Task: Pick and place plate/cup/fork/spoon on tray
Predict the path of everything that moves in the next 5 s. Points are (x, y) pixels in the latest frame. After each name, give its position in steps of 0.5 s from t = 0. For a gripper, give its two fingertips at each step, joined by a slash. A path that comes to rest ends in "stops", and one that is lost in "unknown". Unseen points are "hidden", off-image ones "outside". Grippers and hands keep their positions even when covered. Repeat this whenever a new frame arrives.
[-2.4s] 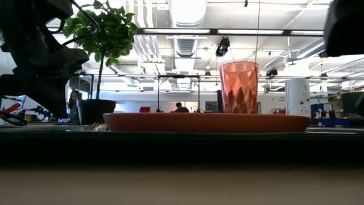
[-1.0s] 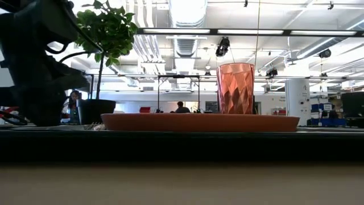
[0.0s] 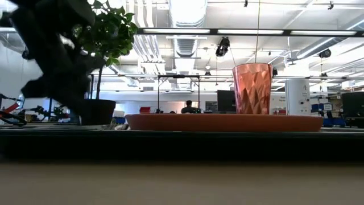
robot's left gripper: (87, 119)/(87, 119) (78, 79)/(78, 79) (82, 53)/(82, 53) (82, 17)/(82, 17) outside (54, 1)/(54, 1) (52, 6)/(52, 6) (52, 8)/(52, 8) (79, 22)/(79, 22) (69, 40)/(69, 40) (83, 48)/(83, 48)
robot's right gripper: outside outside outside outside outside outside outside outside (306, 19)/(306, 19) (305, 34)/(305, 34) (300, 39)/(300, 39)

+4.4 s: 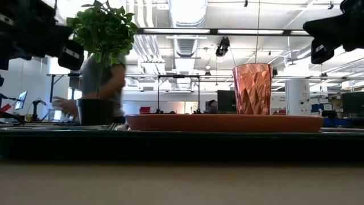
robot's left gripper: (69, 30)/(69, 30) (83, 48)/(83, 48) (83, 48)/(83, 48) (83, 47)/(83, 47) (83, 43)/(83, 43) (84, 40)/(84, 40) (85, 37)/(85, 37) (85, 42)/(85, 42) (85, 46)/(85, 46) stops
robot's right gripper: (305, 28)/(305, 28) (300, 39)/(300, 39) (310, 31)/(310, 31) (312, 11)/(312, 11) (297, 28)/(297, 28) (291, 45)/(291, 45) (291, 50)/(291, 50) stops

